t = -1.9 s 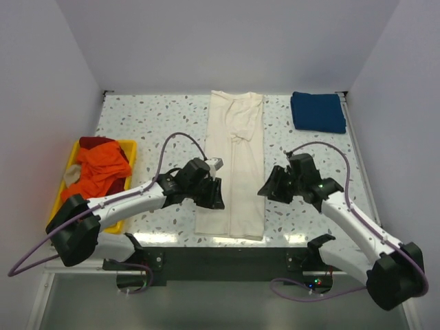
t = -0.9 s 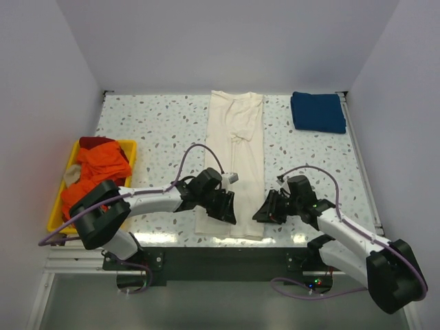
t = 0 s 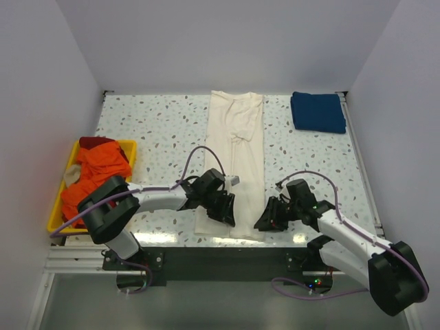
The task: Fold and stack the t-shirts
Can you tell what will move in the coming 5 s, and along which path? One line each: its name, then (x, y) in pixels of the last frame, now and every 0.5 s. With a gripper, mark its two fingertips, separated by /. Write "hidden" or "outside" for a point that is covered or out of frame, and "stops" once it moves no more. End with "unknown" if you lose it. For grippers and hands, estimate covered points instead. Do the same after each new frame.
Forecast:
cream t-shirt: (233, 167) (233, 167) (233, 167) (233, 167) (233, 167) (233, 167) (233, 168) (232, 175) (232, 158) (232, 151) (231, 146)
robot's left gripper: (230, 224)/(234, 225) (218, 212)/(222, 213) (197, 228)/(200, 228) (192, 222)/(199, 222) (188, 227)/(196, 225) (195, 227)/(201, 226) (199, 231)/(199, 231) (202, 240)/(202, 240) (213, 187)/(213, 187) (210, 163)/(210, 163) (207, 151)/(207, 151)
robot's right gripper: (254, 227)/(258, 229) (256, 234)/(260, 237) (256, 225)/(261, 227) (261, 230)/(267, 232) (262, 236)/(268, 238) (260, 235)/(265, 238) (261, 238)/(262, 238) (266, 237)/(266, 237) (253, 190)/(253, 190) (251, 161)/(251, 161) (251, 146)/(251, 146)

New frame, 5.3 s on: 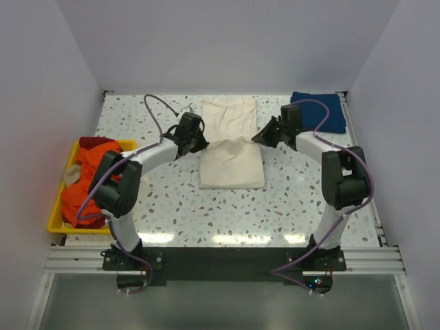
robot's left gripper: (206, 144)/(206, 144) (205, 143)/(206, 143) (196, 137)/(203, 134) (221, 133)/(221, 133) (218, 141)/(218, 141) (216, 141)/(216, 141) (203, 140)/(205, 139) (200, 182)/(202, 181) (191, 182)/(195, 180) (189, 186)/(196, 182) (196, 183)/(202, 181)
robot's right gripper: (254, 140)/(254, 140) (256, 141)/(256, 141) (258, 135)/(264, 141) (234, 132)/(237, 134) (242, 139)/(243, 140) (248, 137)/(249, 139) (253, 134)/(254, 137) (246, 179)/(249, 182) (258, 177)/(262, 181) (256, 186)/(263, 190) (255, 183)/(261, 187)

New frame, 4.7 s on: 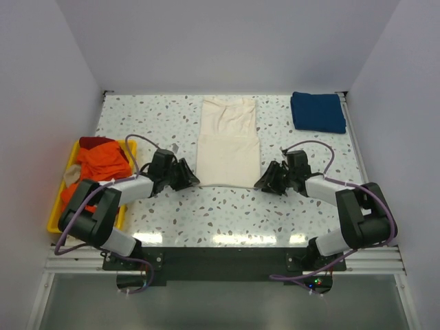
cream t-shirt: (229, 144) (229, 144) (229, 153) (230, 167) (232, 171) (230, 161) (230, 149) (228, 145) stops
robot's left gripper: (192, 185)/(199, 182) (198, 183)/(202, 181) (199, 187)/(199, 187) (198, 207)/(199, 207) (199, 199)/(199, 199) (201, 159)/(201, 159) (202, 125)/(202, 125) (195, 121)/(202, 114) (202, 116)/(202, 116) (211, 121)/(211, 121) (206, 122)/(206, 122)
robot's right gripper: (255, 185)/(262, 189) (254, 182)/(259, 185) (258, 189)/(258, 189) (266, 203)/(266, 203) (270, 204)/(270, 204) (261, 162)/(261, 162) (258, 126)/(258, 126) (254, 123)/(258, 128) (255, 114)/(259, 119) (240, 127)/(243, 129) (251, 118)/(253, 121)

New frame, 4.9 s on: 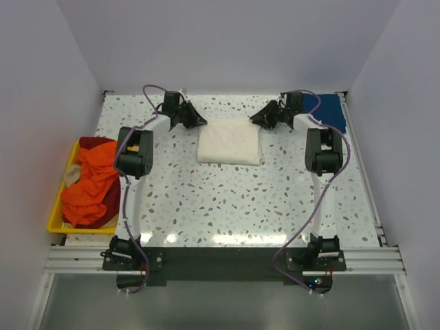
cream t-shirt: (229, 142) (229, 142) (229, 142) (228, 142) (229, 142) (230, 142) (238, 140) (267, 123) (289, 110) (299, 103) (303, 101)
robot's left gripper: (206, 122)/(206, 122) (199, 114)/(203, 112) (220, 145)/(223, 144) (216, 149)/(219, 148) (235, 150)/(238, 150) (236, 153)/(239, 153) (218, 144)/(222, 144) (197, 159)/(202, 159) (193, 162)/(197, 162) stops
robot's right gripper: (251, 118)/(253, 122) (258, 115)/(263, 122) (252, 124)/(265, 131) (246, 133)/(260, 139) (246, 135)/(258, 140) (249, 141)/(250, 142) (260, 136)/(261, 136) (288, 111)/(288, 111) (307, 90)/(307, 90) (309, 85)/(309, 85) (313, 78)/(313, 78)

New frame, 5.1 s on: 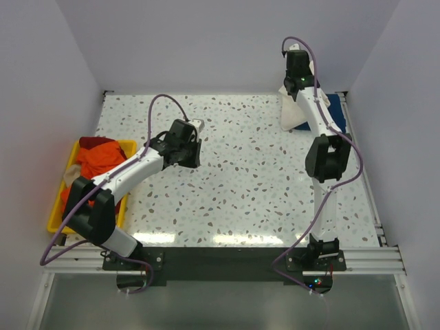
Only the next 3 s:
cream t-shirt: (303, 101) (310, 102) (311, 102) (312, 109) stops
robot's left gripper: (195, 163)/(199, 164) (195, 165)/(199, 166) (196, 165)/(200, 166) (197, 166)/(201, 167) (197, 166)/(201, 167) (193, 160)/(198, 161) (183, 163)/(189, 164)
robot's right gripper: (313, 81)/(313, 81) (324, 82)/(324, 82) (326, 86)/(326, 86) (321, 87)/(341, 79) (314, 90)/(334, 84) (271, 107)/(297, 105) (262, 158)/(285, 159)

